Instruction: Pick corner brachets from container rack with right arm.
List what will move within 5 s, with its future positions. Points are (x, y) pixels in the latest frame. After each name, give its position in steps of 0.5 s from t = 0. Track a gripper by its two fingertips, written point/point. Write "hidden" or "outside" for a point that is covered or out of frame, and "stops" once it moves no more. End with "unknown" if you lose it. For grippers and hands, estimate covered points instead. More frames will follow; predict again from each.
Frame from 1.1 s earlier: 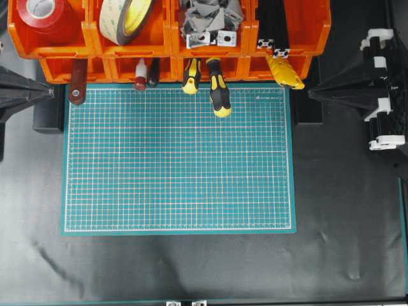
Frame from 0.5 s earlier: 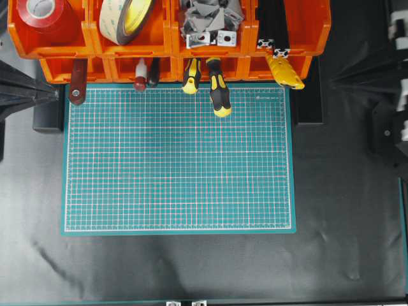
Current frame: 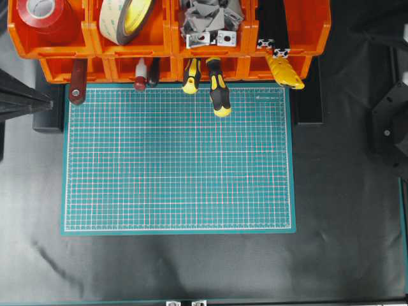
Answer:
grey metal corner bracket: (204, 9) (204, 9) (204, 9) (204, 9) hidden hidden hidden hidden (263, 113) (237, 177) (203, 185)
grey metal corner bracket: (201, 22) (201, 22) (201, 22) (201, 22) (200, 22) (199, 22) (223, 43) (255, 69) (269, 130) (242, 187) (208, 191)
robot's left gripper: (47, 93)/(47, 98) (47, 93)/(46, 98) (45, 93)/(45, 98) (42, 91)/(41, 96) (38, 84)/(38, 90) (38, 83)/(37, 89) (32, 80)/(31, 86) (25, 78)/(25, 83) (10, 77)/(9, 83) outside outside
robot's right gripper: (349, 30)/(350, 21) (286, 1)/outside (223, 13)/outside (198, 5)/outside (197, 16)/outside (199, 10)/outside outside (234, 15)/outside (281, 147)/(271, 106) (242, 212)/(229, 180) (206, 207)/(192, 184)

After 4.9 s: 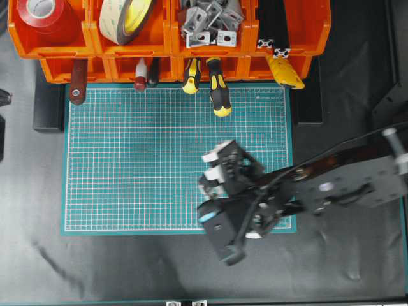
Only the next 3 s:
grey metal corner bracket: (207, 185) (188, 183) (182, 180) hidden (182, 156) stops
grey metal corner bracket: (212, 192) (192, 189) (187, 185) hidden (194, 177) stops
robot's right gripper: (213, 208)/(199, 184) (191, 201)/(178, 178) (184, 201)/(171, 177) (184, 203)/(169, 164) (216, 227)/(203, 178) (292, 217)/(270, 159) (371, 166)/(350, 104)

